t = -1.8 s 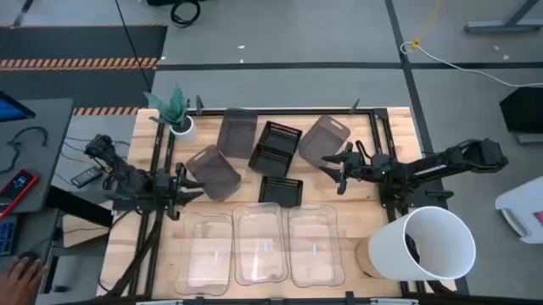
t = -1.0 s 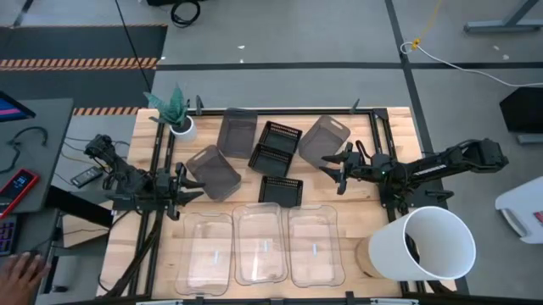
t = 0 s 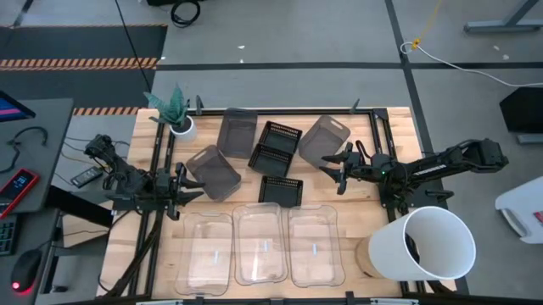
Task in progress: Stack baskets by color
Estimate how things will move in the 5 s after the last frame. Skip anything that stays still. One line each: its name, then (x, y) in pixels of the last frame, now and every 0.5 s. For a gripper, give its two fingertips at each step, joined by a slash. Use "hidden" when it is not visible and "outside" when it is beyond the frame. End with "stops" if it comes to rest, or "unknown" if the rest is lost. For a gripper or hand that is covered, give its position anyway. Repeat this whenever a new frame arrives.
robot's right gripper: (319, 166)/(321, 157) (319, 165)/(321, 156) (323, 157)/(322, 149) (318, 160)/(316, 151) (313, 204)/(311, 195) (311, 214)/(310, 204) (294, 228)/(293, 218) (276, 229)/(276, 218) (261, 226)/(259, 214) (263, 214)/(261, 198) (263, 207)/(263, 195)

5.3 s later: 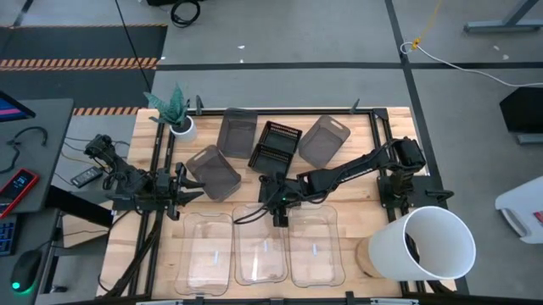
clear plastic basket: (260, 243) (261, 241) (262, 236) (259, 229) (258, 225) (260, 221) (266, 212) (285, 210) (309, 227) (319, 243) (315, 244)
robot's right gripper: (264, 209)/(264, 199) (264, 203)/(265, 199) (264, 197)/(264, 197) (262, 190)/(262, 190) (261, 186)/(261, 186) (264, 181)/(264, 181) (272, 169)/(272, 169) (291, 161)/(291, 161) (314, 185)/(314, 185) (318, 201)/(318, 201) (318, 201)/(318, 200)

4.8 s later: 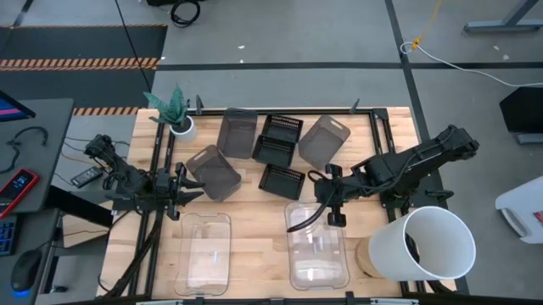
clear plastic basket: (317, 245) (312, 242) (310, 239) stops
robot's left gripper: (205, 186)/(204, 192) (205, 186)/(204, 192) (205, 186)/(204, 192) (205, 186)/(204, 192) (205, 186)/(204, 192) (205, 186)/(204, 192) (204, 185)/(203, 191) (205, 182)/(204, 187) (210, 185)/(210, 190) (215, 190)/(215, 195) (225, 226)/(226, 231)
robot's right gripper: (318, 201)/(318, 201) (318, 200)/(318, 199) (316, 197)/(317, 195) (316, 198)/(317, 194) (303, 196)/(303, 190) (297, 199)/(297, 192) (298, 211)/(298, 205) (311, 206)/(311, 200) (332, 191)/(332, 185) (343, 197)/(342, 190) (346, 202)/(344, 196)

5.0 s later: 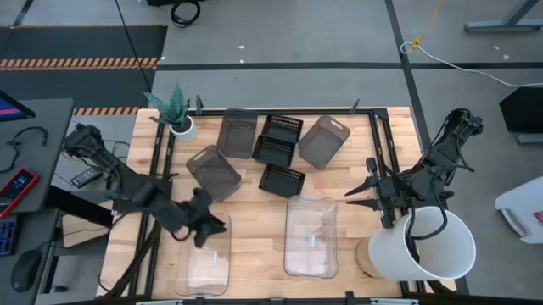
clear plastic basket: (204, 254) (204, 254) (204, 254) (204, 254) (204, 254) (204, 254) (204, 254) (218, 254) (235, 250) (271, 233) (294, 228)
robot's left gripper: (225, 226)/(226, 231) (225, 240)/(228, 247) (228, 255)/(231, 262) (220, 240)/(224, 246) (206, 212)/(208, 218) (203, 210)/(205, 219) (205, 215)/(206, 220) (210, 220)/(210, 220) (220, 213)/(220, 213) (250, 187)/(250, 187) (273, 186)/(273, 186)
robot's right gripper: (346, 202)/(344, 196) (346, 202)/(344, 196) (344, 204)/(343, 197) (345, 204)/(343, 197) (345, 203)/(343, 196) (345, 203)/(343, 197) (345, 203)/(343, 197) (345, 201)/(344, 194) (349, 196)/(348, 189) (354, 191)/(353, 185) (357, 192)/(355, 185)

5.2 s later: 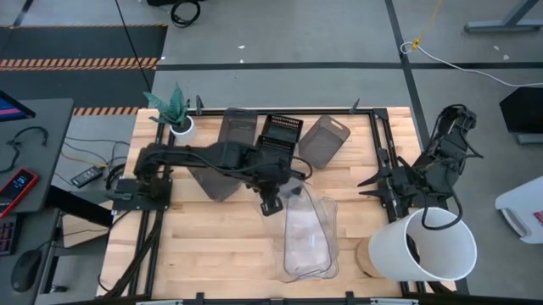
clear plastic basket: (311, 236) (311, 236) (300, 242) (289, 248) (278, 254) (269, 256) (264, 258) stops
clear plastic basket: (311, 238) (311, 238) (300, 244) (289, 250) (278, 255) (269, 257) (264, 259) stops
clear plastic basket: (297, 230) (299, 235) (290, 241) (280, 247) (272, 252) (265, 255) (262, 258) stops
robot's left gripper: (278, 189)/(278, 190) (282, 193)/(282, 193) (280, 197)/(280, 197) (264, 202)/(264, 203) (270, 208)/(270, 209) (282, 213)/(282, 213) (285, 216)/(282, 221) (284, 220)/(284, 221) (284, 224)/(284, 224) (281, 224)/(280, 225) (277, 211)/(274, 222)

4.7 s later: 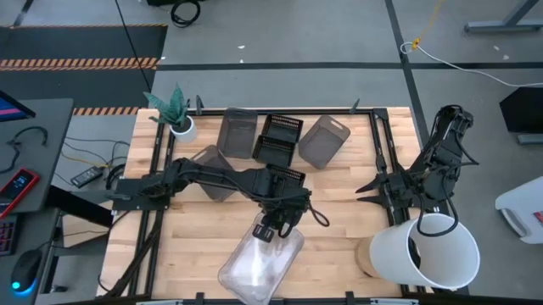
gray translucent basket: (213, 173) (213, 173) (213, 173) (213, 173) (213, 173) (213, 173) (213, 173) (213, 173) (216, 176) (223, 165) (232, 145)
robot's left gripper: (281, 219)/(279, 225) (266, 205)/(264, 215) (266, 195)/(266, 201) (267, 188)/(267, 191) (258, 176)/(258, 176) (229, 183)/(230, 184) (219, 183)/(228, 191) (223, 185)/(231, 193) (221, 200)/(222, 201) (221, 217)/(221, 217) (227, 183)/(227, 183)
robot's right gripper: (356, 199)/(355, 193) (356, 200)/(354, 193) (356, 200)/(354, 193) (357, 207)/(355, 201) (357, 210)/(355, 204) (358, 205)/(357, 198) (358, 202)/(357, 196) stops

